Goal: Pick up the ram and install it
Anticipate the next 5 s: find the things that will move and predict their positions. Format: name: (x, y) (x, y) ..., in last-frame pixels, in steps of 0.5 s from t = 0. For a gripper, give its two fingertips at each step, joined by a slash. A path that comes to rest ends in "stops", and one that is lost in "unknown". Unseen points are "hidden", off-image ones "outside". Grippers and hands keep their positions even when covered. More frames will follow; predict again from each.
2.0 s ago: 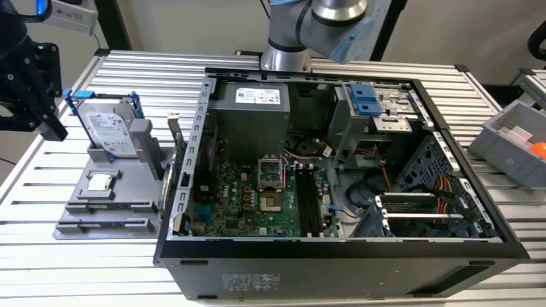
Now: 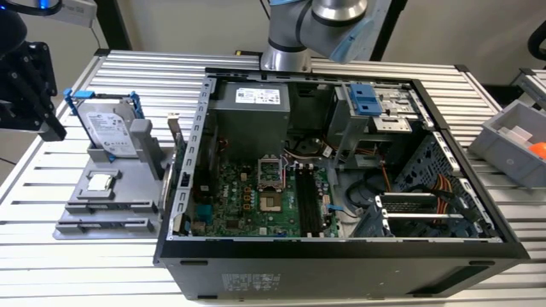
gripper: (56, 136)/(56, 136) (56, 136)/(56, 136) (57, 136)/(57, 136) (57, 136)/(57, 136) (57, 136)/(57, 136) (57, 137)/(57, 137) (63, 104)/(38, 158) stops

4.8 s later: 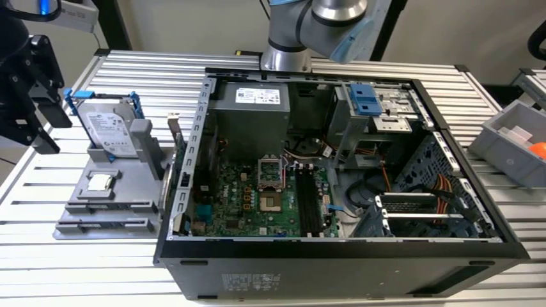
gripper: (64, 105)/(37, 159) (65, 106)/(38, 160) (65, 107)/(38, 160) (66, 109)/(40, 162) (68, 111)/(41, 164) (69, 112)/(43, 166) (69, 114)/(44, 167) (70, 115)/(45, 168) (71, 116)/(46, 170) stops

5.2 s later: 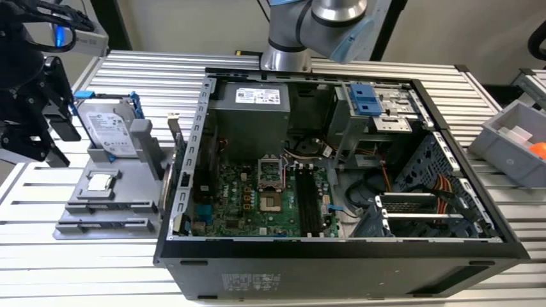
gripper: (73, 120)/(49, 173) (74, 122)/(50, 175) (75, 123)/(52, 176) (76, 125)/(53, 178) (77, 127)/(55, 180) (78, 129)/(56, 181) (79, 131)/(57, 183) (80, 132)/(58, 184) (81, 134)/(60, 186) stops

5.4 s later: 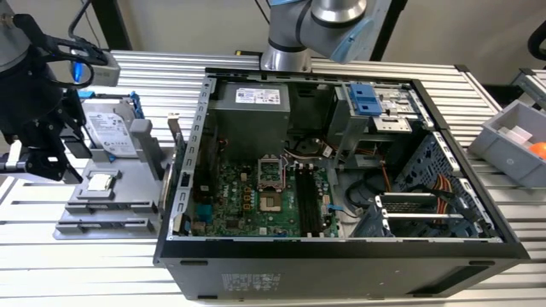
gripper: (84, 139)/(63, 190) (85, 140)/(65, 192) (86, 142)/(66, 193) (87, 143)/(67, 195) (88, 145)/(68, 196) (89, 147)/(70, 198) (90, 149)/(71, 199) (91, 150)/(72, 201) (91, 153)/(72, 204) (91, 155)/(72, 206) (91, 158)/(72, 210)

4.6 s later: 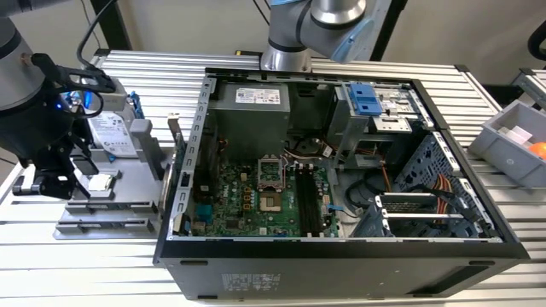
gripper: (91, 156)/(72, 207) (91, 158)/(72, 210) (91, 161)/(72, 213) (92, 162)/(73, 214) (92, 163)/(74, 215) (93, 163)/(74, 215) (93, 164)/(75, 215) (94, 165)/(76, 216) (95, 166)/(77, 218) stops

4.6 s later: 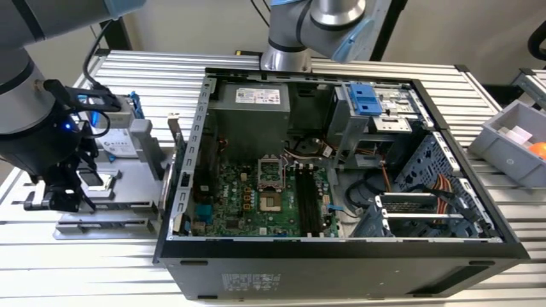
gripper: (96, 168)/(78, 219) (97, 169)/(79, 220) (97, 171)/(80, 221) (98, 172)/(81, 223) (99, 174)/(83, 224) (100, 175)/(84, 225) (101, 176)/(85, 226) (102, 177)/(86, 227) (103, 178)/(87, 228) stops

